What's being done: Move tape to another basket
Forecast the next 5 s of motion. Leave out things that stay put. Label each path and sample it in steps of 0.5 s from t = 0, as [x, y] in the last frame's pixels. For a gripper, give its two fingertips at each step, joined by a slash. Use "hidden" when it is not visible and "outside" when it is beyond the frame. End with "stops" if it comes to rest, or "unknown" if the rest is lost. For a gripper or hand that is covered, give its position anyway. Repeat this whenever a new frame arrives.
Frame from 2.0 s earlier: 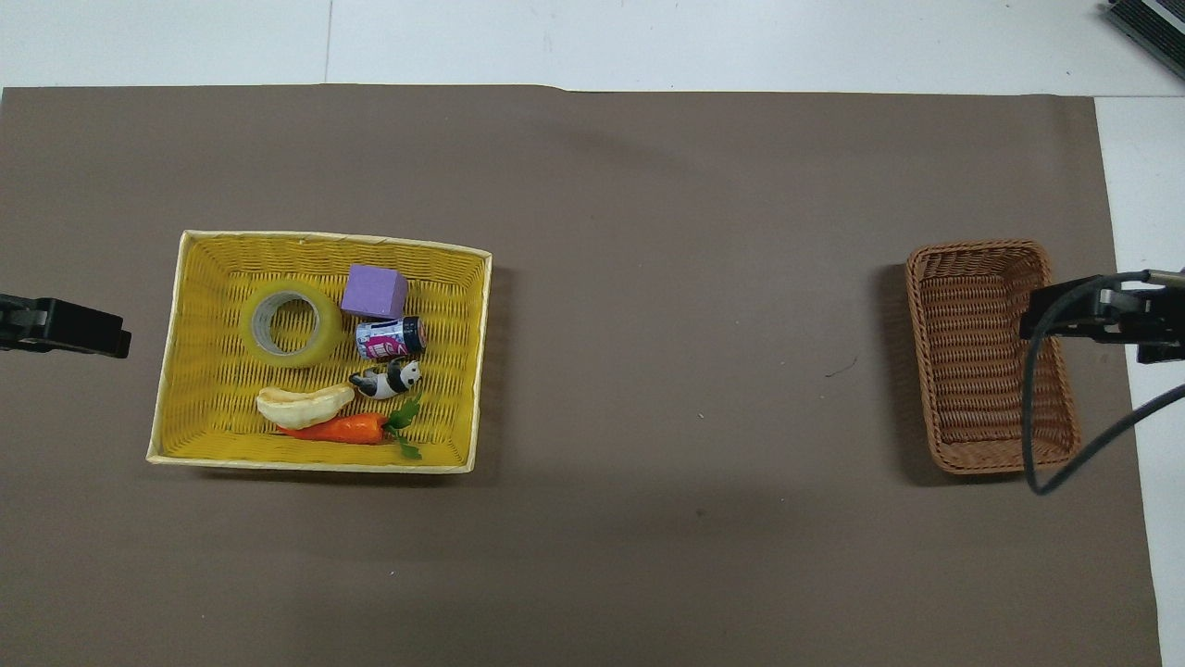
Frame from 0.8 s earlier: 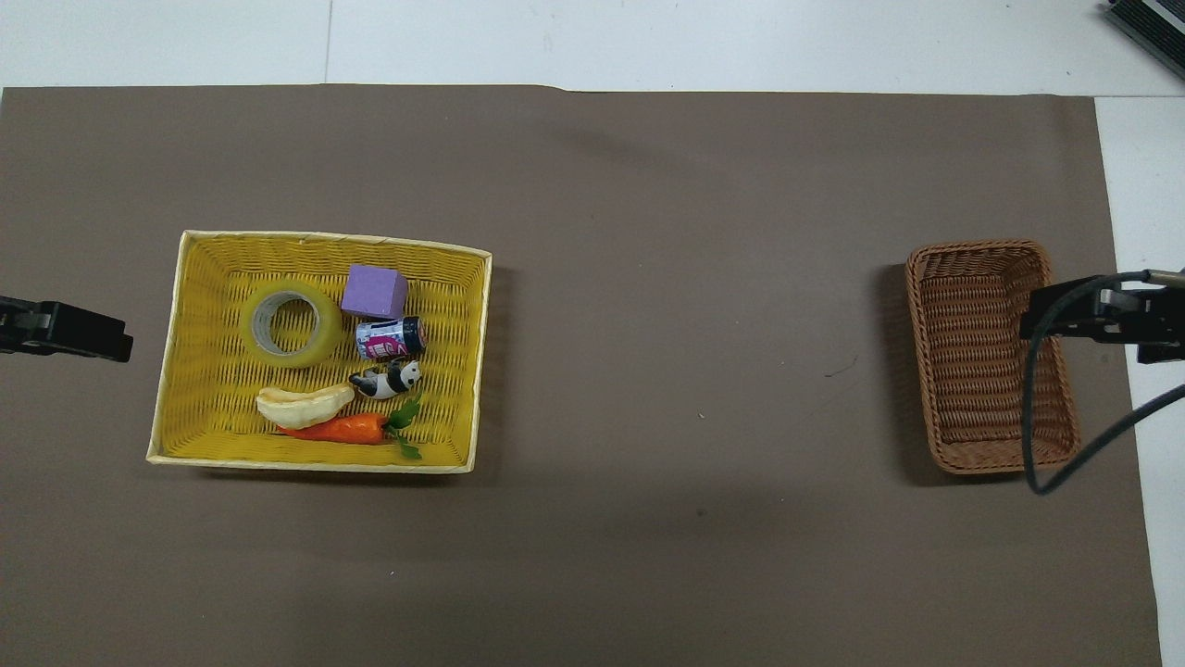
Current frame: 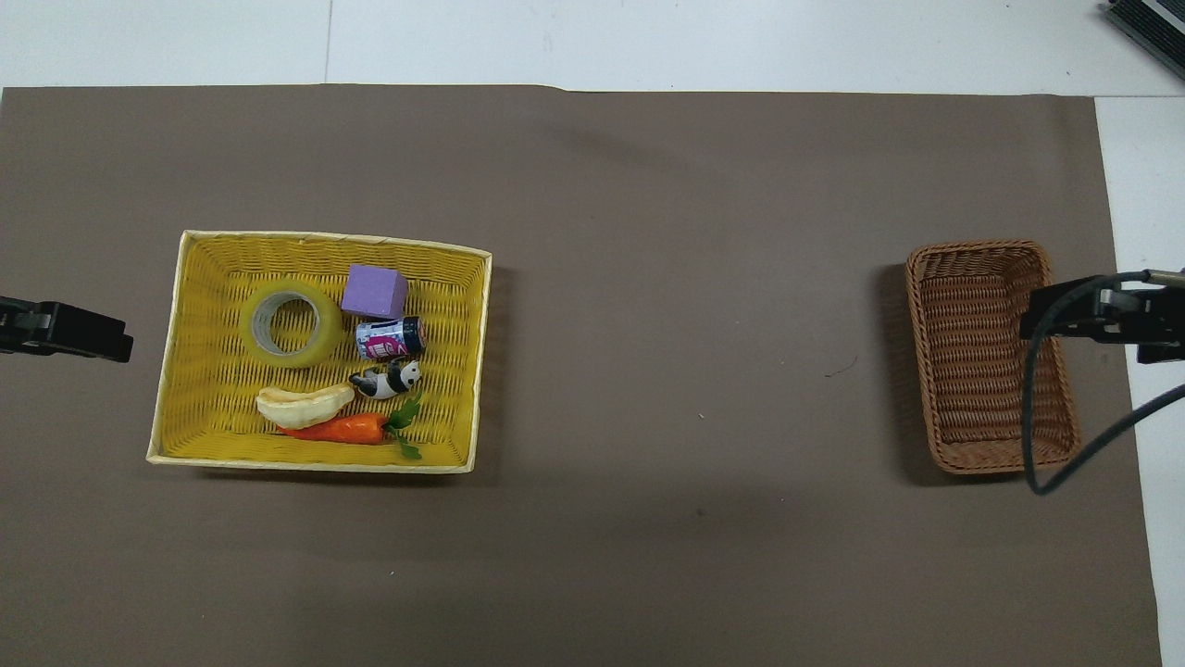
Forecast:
yellow tape roll: [291, 324] [291, 324] [291, 324] [291, 324] [291, 324] [291, 324] [291, 324] [291, 324] [291, 324] [289, 323] [263, 312]
robot's left gripper: [126, 350]/[20, 343] [126, 351]/[20, 344] [127, 353]/[21, 346] [125, 353]/[22, 348] [131, 352]/[29, 348] [146, 340]/[48, 338] [140, 297]/[49, 302] [218, 286]/[144, 292] [282, 316]/[229, 318] [276, 331]/[261, 331] [246, 317]/[230, 318]

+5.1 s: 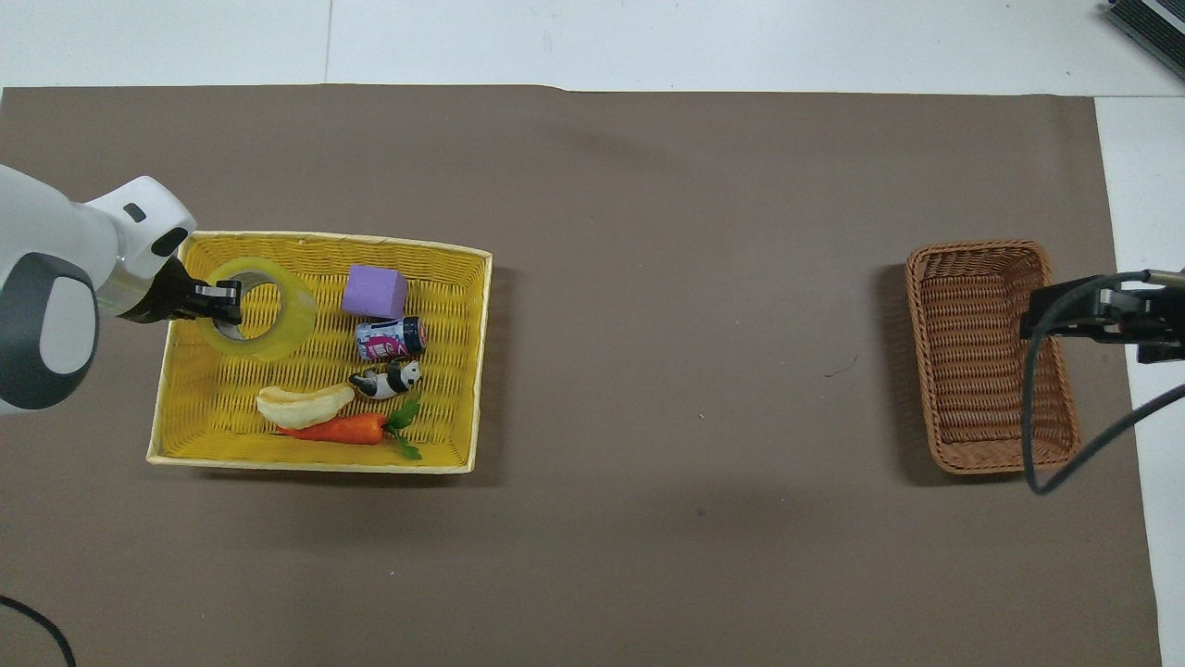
yellow tape roll: [257, 309] [239, 317] [297, 327] [405, 338] [480, 340] [583, 358] [626, 380] [631, 385] stops
robot's left gripper: [239, 318]/[222, 318] [211, 334]/[192, 336] [311, 348]/[290, 352] [412, 355]/[392, 362] [463, 350]/[446, 358] [585, 381]/[568, 388] [611, 398]/[594, 406] stops
robot's right gripper: [1142, 347]/[1030, 325] [1142, 347]/[1030, 325] [1142, 347]/[1030, 325] [1142, 347]/[1030, 325] [1142, 347]/[1030, 325] [1142, 347]/[1030, 325] [1142, 347]/[1030, 325] [1142, 347]/[1030, 325] [1124, 348]/[1015, 327] [961, 348]/[870, 333] [753, 345]/[672, 356]

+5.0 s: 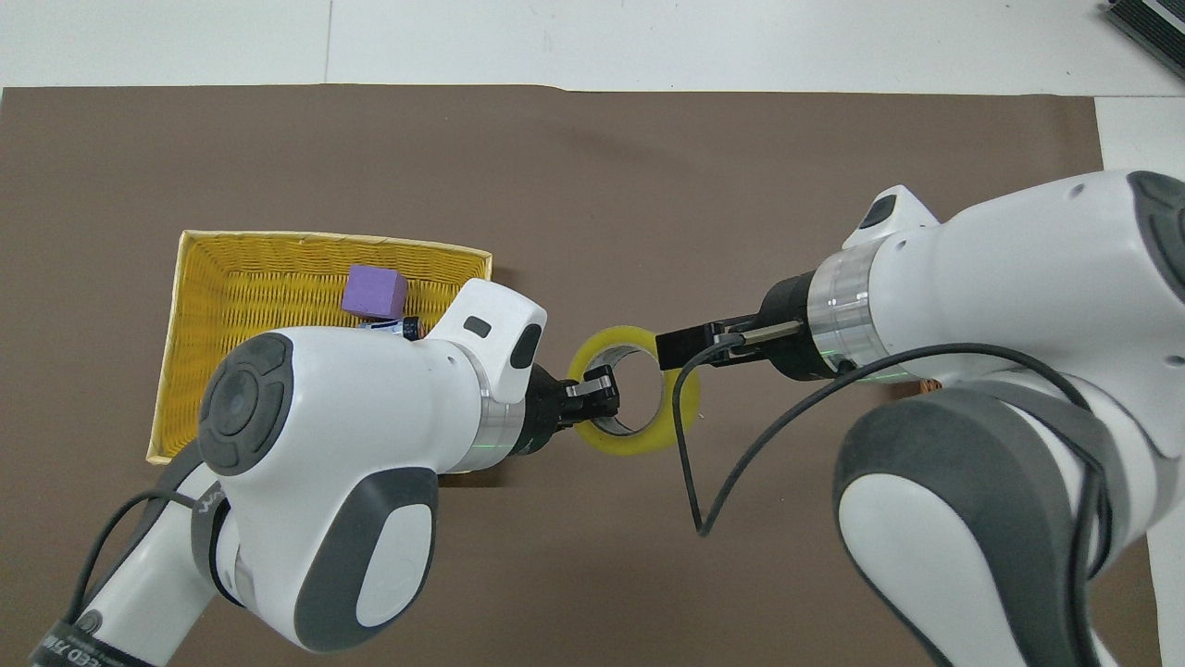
yellow tape roll: [631, 391] [631, 394] [636, 399] [695, 394] [837, 357] [1000, 344] [1053, 352] [1028, 348] [1020, 334] [986, 328] [985, 344]
robot's left gripper: [611, 402]/[594, 409] [610, 406]/[593, 413] [615, 411]/[597, 419] [626, 384]/[553, 415] [575, 370]/[497, 409] [504, 363]/[417, 399] [398, 341]/[303, 379] [316, 320]/[223, 360] [208, 307]/[116, 343] [171, 312]/[80, 345] [146, 323]/[49, 335]
robot's right gripper: [748, 344]/[669, 355] [690, 359]/[621, 369] [673, 378]/[639, 386] [713, 385]/[712, 385] [844, 351]/[844, 351] [1058, 335]/[1057, 335] [1081, 344]/[1080, 344] [1078, 322]/[1031, 333] [1122, 297]/[1041, 317] [1096, 323]/[1019, 340] [1086, 292]/[1002, 294]

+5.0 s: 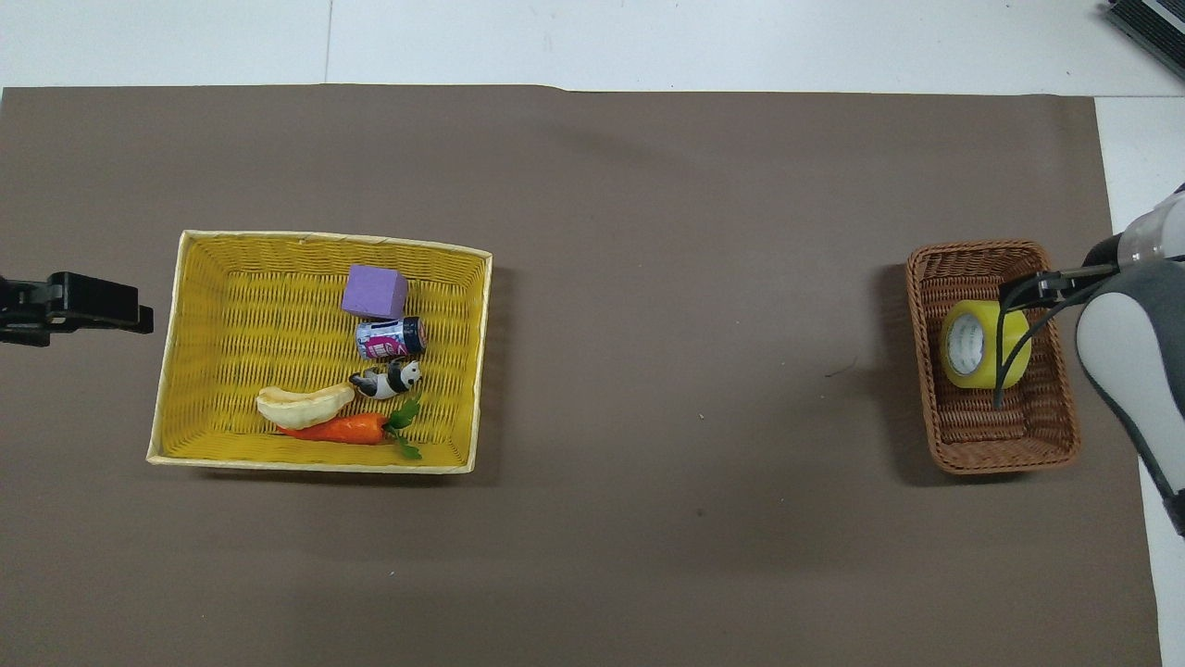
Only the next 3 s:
robot's left gripper: [145, 323]/[48, 334] [114, 336]/[17, 341] [106, 344]/[7, 349] [74, 351]/outside [79, 353]/outside [92, 378]/outside [79, 365]/outside
robot's right gripper: [1085, 291]/[1001, 293] [1115, 300]/[1017, 296] [1138, 311]/[1037, 316] [1136, 311]/[1035, 316] [1136, 311]/[1036, 316] outside/[1113, 315] outside/[1079, 318]

